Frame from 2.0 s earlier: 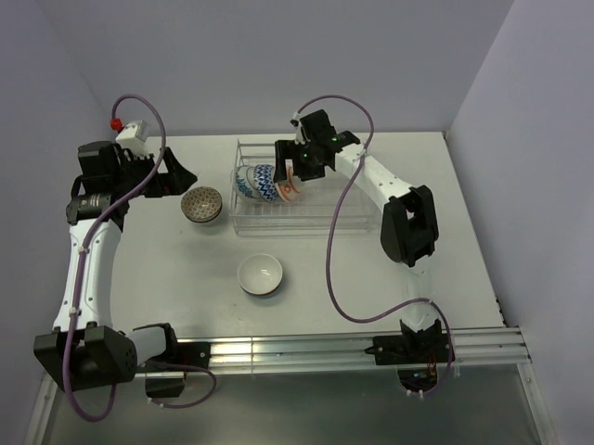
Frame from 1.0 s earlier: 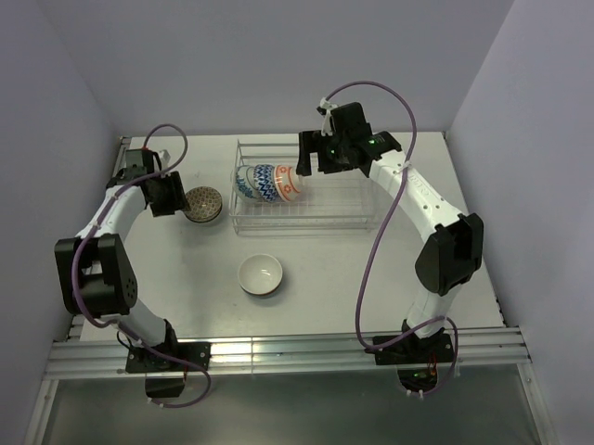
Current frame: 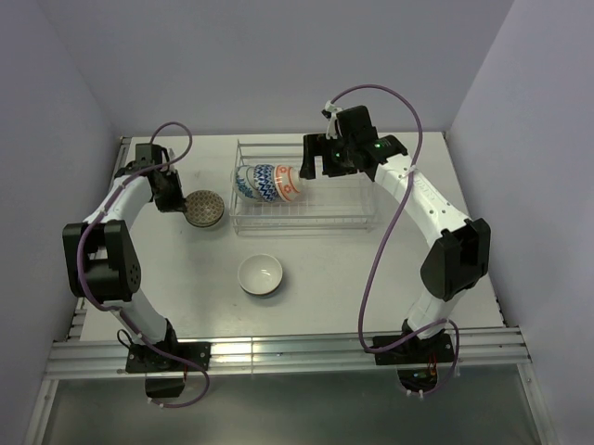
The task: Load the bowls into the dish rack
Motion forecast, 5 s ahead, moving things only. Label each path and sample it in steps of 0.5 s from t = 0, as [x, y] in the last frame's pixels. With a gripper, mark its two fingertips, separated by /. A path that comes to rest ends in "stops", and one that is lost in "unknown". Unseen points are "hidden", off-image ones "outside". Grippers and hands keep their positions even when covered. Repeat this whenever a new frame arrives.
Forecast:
brown patterned bowl: [203, 209] [196, 177] [244, 139] [295, 145] [302, 150] [303, 152] [303, 154] [307, 157] [325, 159] [326, 175] [320, 178]
robot's left gripper: [185, 209]/[185, 209] [178, 184]/[178, 184] [225, 142]/[225, 142] [280, 147]/[280, 147] [288, 153]/[288, 153] [290, 157]/[290, 157] [290, 158]/[290, 158] [284, 168]/[291, 162] [232, 147]/[246, 139] [191, 152]/[208, 144] [192, 166]/[208, 159]
robot's right gripper: [302, 174]/[330, 171] [301, 169]/[327, 168] [324, 142]/[345, 146] [325, 150]/[343, 155] [308, 158]/[323, 163] [301, 160]/[316, 165] [303, 160]/[317, 164] [308, 160]/[322, 165] [322, 159]/[340, 163] [314, 177]/[336, 177] [307, 177]/[328, 177]

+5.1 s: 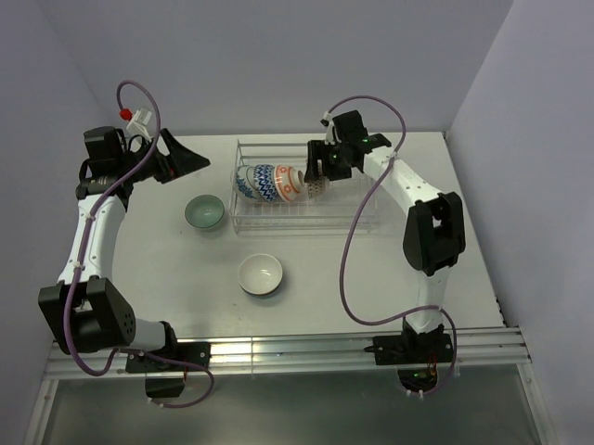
brown patterned bowl: [318, 179] [314, 180] [313, 180] [310, 181] [307, 182] stops
pale green bowl: [204, 212] [204, 212] [204, 212] [204, 212] [204, 212] [204, 212] [204, 212] [203, 212] [196, 203] [198, 176] [267, 163]
robot's left gripper: [194, 168]/[208, 161] [194, 170]/[208, 163] [194, 171]/[208, 164] [193, 172]/[208, 166] [191, 175]/[207, 168] [159, 194]/[183, 182] [171, 222]/[188, 212] [188, 224]/[195, 221] [188, 222]/[189, 222] [170, 175]/[171, 174] [257, 159]/[258, 159]
robot's right gripper: [306, 180]/[327, 179] [303, 182]/[324, 180] [302, 181]/[323, 178] [301, 181]/[323, 178] [293, 179]/[319, 176] [299, 163]/[327, 158] [353, 135]/[383, 136] [364, 152]/[396, 151] [356, 167]/[386, 167] [338, 166]/[365, 163] [332, 168]/[353, 161]

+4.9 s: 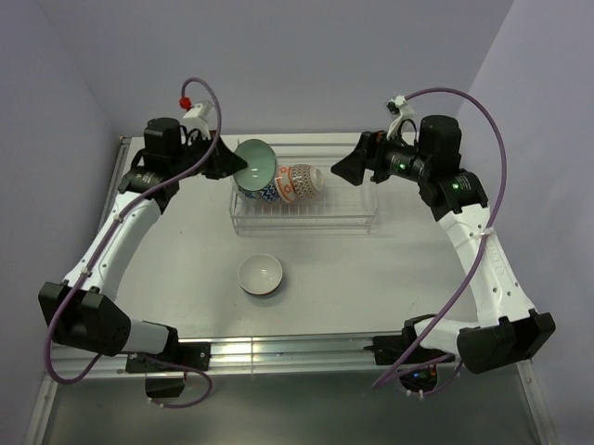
pale green bowl: [254, 165] [292, 159] [303, 162] [304, 167] [304, 169] [321, 171] [340, 172] [341, 176] [335, 180] [332, 181] [330, 181]
robot's left gripper: [243, 162]/[244, 162] [290, 159]/[290, 159] [300, 160]/[300, 160] [302, 171]/[302, 170] [300, 171]/[304, 170] [271, 160]/[282, 158] [169, 135]/[189, 129] [151, 151]/[176, 151] [151, 152]/[177, 153] [152, 155]/[178, 156] [153, 157]/[179, 158]
robot's right gripper: [332, 167]/[355, 161] [324, 167]/[341, 168] [313, 169]/[329, 173] [309, 172]/[322, 175] [309, 171]/[320, 174] [322, 158]/[338, 160] [333, 175]/[354, 177] [329, 174]/[350, 174] [323, 181]/[344, 180] [321, 182]/[342, 179] [317, 182]/[343, 179]

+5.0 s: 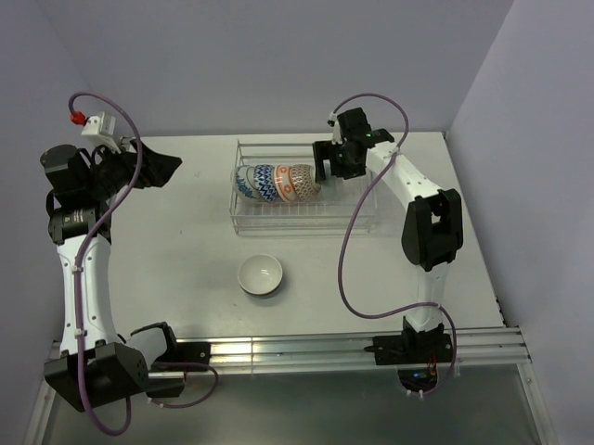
orange bowl with white interior: [260, 274] [260, 274] [260, 274] [260, 274] [260, 274] [260, 274] [261, 269] [266, 239] [281, 178] [309, 161] [314, 156]
robot's left gripper: [153, 157]/[179, 159] [164, 177]/[189, 187] [217, 232]/[229, 251] [245, 267]/[246, 291] [253, 281]/[248, 300] [251, 289]/[249, 297] [253, 289]/[252, 291] [260, 263]/[259, 265] [288, 193]/[289, 195] [320, 181]/[321, 183] [326, 177]/[327, 179]
robot's right gripper: [316, 181]/[343, 178] [313, 177]/[340, 173] [329, 147]/[360, 141] [336, 161]/[366, 155] [339, 162]/[369, 158] [340, 164]/[368, 161] [341, 164]/[369, 161] [344, 159]/[371, 160] [358, 143]/[382, 150] [347, 149]/[365, 160] [318, 158]/[334, 167]

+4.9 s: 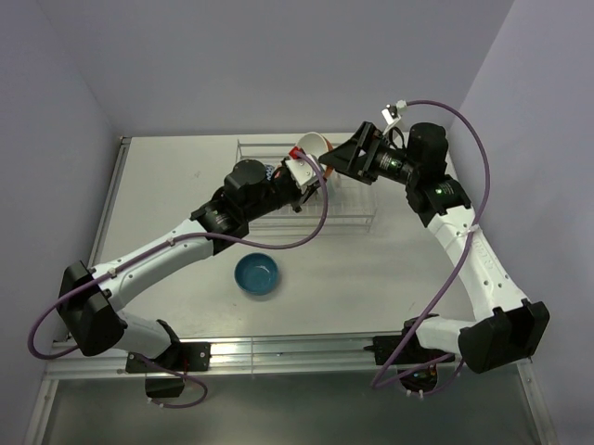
orange bowl with white interior: [315, 156] [313, 158] [312, 161] [312, 164] [330, 156] [356, 166] [357, 170] [353, 174] [350, 179] [347, 181] [343, 182]
robot's left gripper: [325, 177]/[326, 179] [324, 178]/[325, 180] [324, 182]/[325, 184] [321, 179]/[327, 190] [301, 173]/[318, 202] [250, 160]/[278, 183] [237, 170]/[266, 191] [238, 172]/[267, 193] [238, 175]/[266, 195] [237, 176]/[265, 197] [237, 205]/[260, 231]
robot's right gripper: [320, 157]/[335, 166] [315, 159]/[330, 167] [316, 162]/[326, 166] [315, 165]/[325, 169] [332, 148]/[350, 152] [345, 165]/[366, 167] [343, 168]/[365, 168] [340, 177]/[361, 176] [337, 177]/[358, 177] [333, 174]/[358, 173] [328, 166]/[356, 166]

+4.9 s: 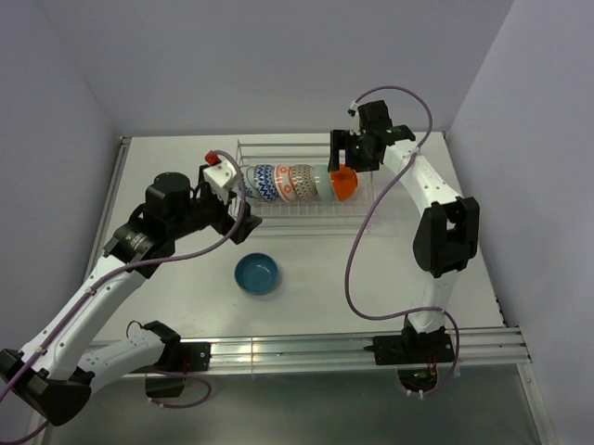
solid blue bowl: [256, 273] [256, 273] [256, 273] [257, 271] [265, 257] [286, 199] [304, 169] [312, 164] [312, 164] [316, 161] [333, 156]
robot's left gripper: [236, 195]/[261, 218] [236, 254]/[243, 283] [245, 271]/[241, 298] [253, 289]/[250, 298] [265, 281]/[265, 281] [301, 218]/[301, 219] [322, 187]/[322, 187] [329, 181]/[330, 182] [328, 181]/[329, 182] [326, 179]/[333, 187] [313, 178]/[329, 197]
robot's right gripper: [329, 170]/[355, 170] [332, 150]/[361, 148] [338, 168]/[365, 168] [343, 169]/[369, 171] [344, 171]/[369, 173] [340, 168]/[360, 169] [330, 166]/[346, 171] [316, 169]/[329, 172] [316, 169]/[327, 171] [321, 163]/[332, 165] [334, 154]/[347, 156]

